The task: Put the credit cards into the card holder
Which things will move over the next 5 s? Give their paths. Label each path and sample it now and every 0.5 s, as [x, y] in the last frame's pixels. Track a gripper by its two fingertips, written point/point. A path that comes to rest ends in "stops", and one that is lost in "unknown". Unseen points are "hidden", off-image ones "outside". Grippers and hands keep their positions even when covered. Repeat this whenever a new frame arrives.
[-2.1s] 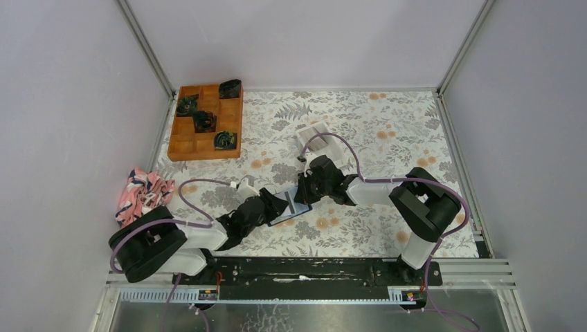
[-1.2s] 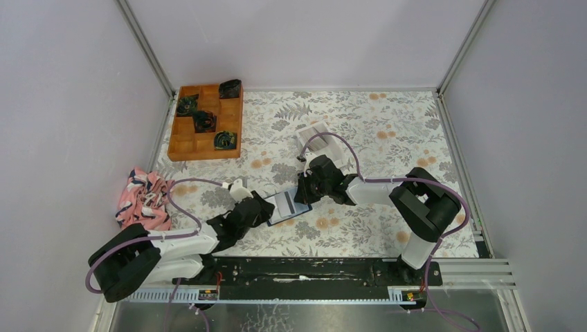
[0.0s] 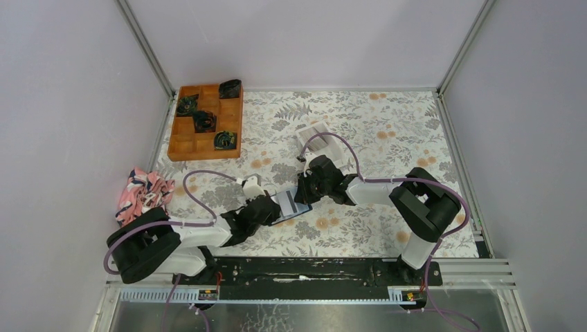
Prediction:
robot's right gripper: [295, 200]/[296, 199] [297, 199]/[299, 198] [301, 195]/[305, 193] [306, 199]/[310, 198] [304, 198]/[309, 196] [303, 194]/[309, 192] [301, 188]/[307, 186] [303, 192]/[313, 189] [311, 189]/[323, 185] [312, 192]/[325, 188] [309, 189]/[320, 184]

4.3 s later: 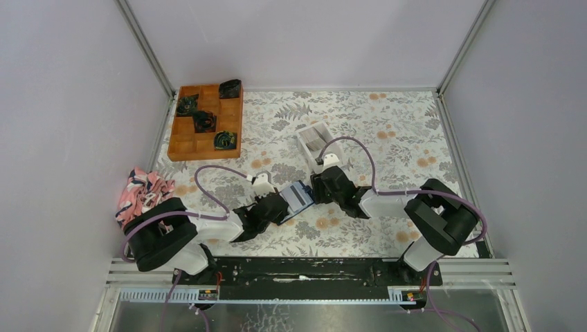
robot's right gripper: [313, 192]/[325, 188] [310, 191]/[322, 186] [311, 185]/[322, 181] [311, 185]/[321, 181] [310, 183]/[318, 180] [305, 183]/[314, 179] [307, 180]/[307, 180] [308, 182]/[308, 182] [308, 185]/[308, 185] [306, 192]/[306, 192] [304, 199]/[305, 199]

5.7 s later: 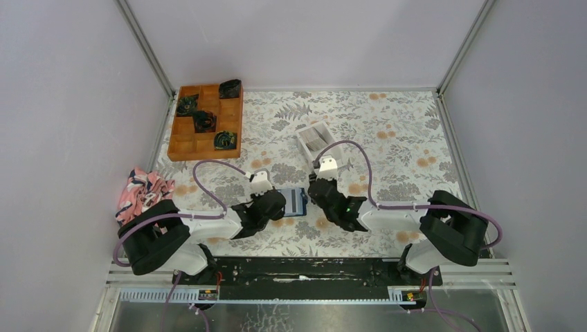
robot's left gripper: [280, 202]/[280, 202] [280, 202]/[280, 202] [275, 202]/[283, 200] [269, 203]/[278, 201] [269, 195]/[278, 193] [281, 167]/[290, 165] [293, 157]/[300, 155] [294, 157]/[302, 155] [294, 155]/[302, 153] [293, 152]/[301, 150] [290, 150]/[298, 148]
robot's right gripper: [313, 185]/[321, 183] [309, 136]/[325, 133] [311, 134]/[326, 131] [307, 134]/[321, 131] [309, 135]/[321, 133] [311, 133]/[318, 133] [311, 133]/[316, 133] [312, 132]/[315, 132] [316, 132]/[317, 132] [326, 125]/[326, 125] [328, 124]/[328, 124]

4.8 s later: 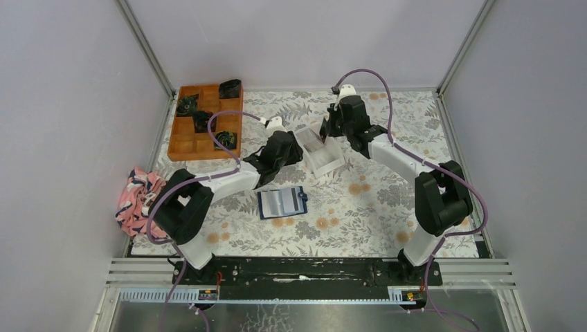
black credit card: [323, 130] [321, 132] [311, 157] [303, 183] [299, 193] [298, 200] [298, 202] [302, 203] [300, 201] [299, 198] [298, 195]
robot's left gripper: [291, 150]/[299, 148] [287, 152]/[295, 149] [273, 176]/[281, 174] [274, 181]/[282, 179] [284, 185]/[292, 186] [289, 188]/[296, 190] [293, 196]/[298, 199] [298, 201]/[298, 201] [296, 198]/[296, 198] [295, 195]/[295, 195] [286, 189]/[288, 189]
robot's right gripper: [328, 124]/[328, 124] [326, 126]/[326, 126] [312, 151]/[312, 151] [308, 175]/[308, 175] [304, 184]/[304, 184] [303, 191]/[303, 191] [302, 191]/[302, 191] [303, 188]/[303, 188] [300, 191]/[305, 188] [300, 194]/[301, 193] [301, 192]/[301, 192]

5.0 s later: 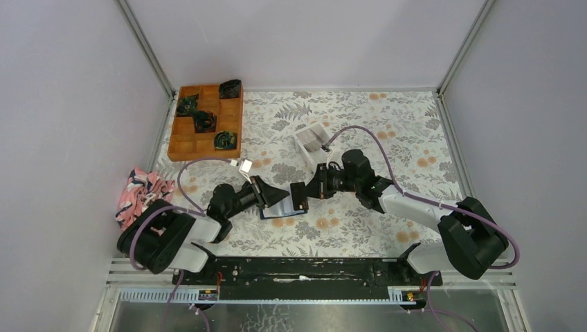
robot's left gripper: [286, 189]/[288, 189] [277, 193]/[280, 193] [277, 200]/[279, 200] stops

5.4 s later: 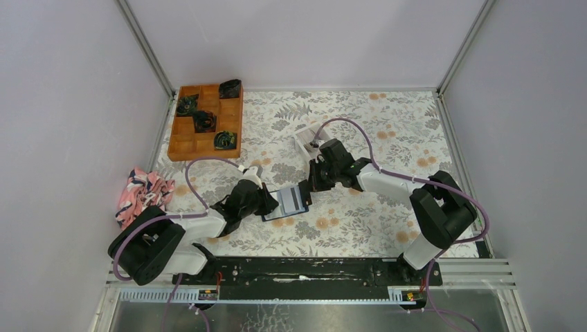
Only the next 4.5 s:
black credit card: [305, 193] [304, 194] [303, 193] [302, 193] [297, 191] [292, 190] [286, 191] [280, 193] stops
robot's left gripper: [278, 201]/[278, 201] [278, 201]/[278, 201] [279, 201]/[279, 201] [278, 201]/[278, 201] [277, 201]/[277, 201] [273, 202]/[273, 202] [269, 201]/[270, 201] [264, 196]/[267, 195] [259, 200]/[260, 199] [256, 200]/[256, 200]
robot's right gripper: [306, 189]/[306, 189] [306, 190]/[306, 190] [305, 192]/[305, 192] [303, 191]/[303, 191] [301, 188]/[301, 188] [295, 187]/[295, 187] [287, 188]/[287, 188] [281, 192]/[281, 192] [276, 194]/[276, 194] [276, 193]/[276, 193]

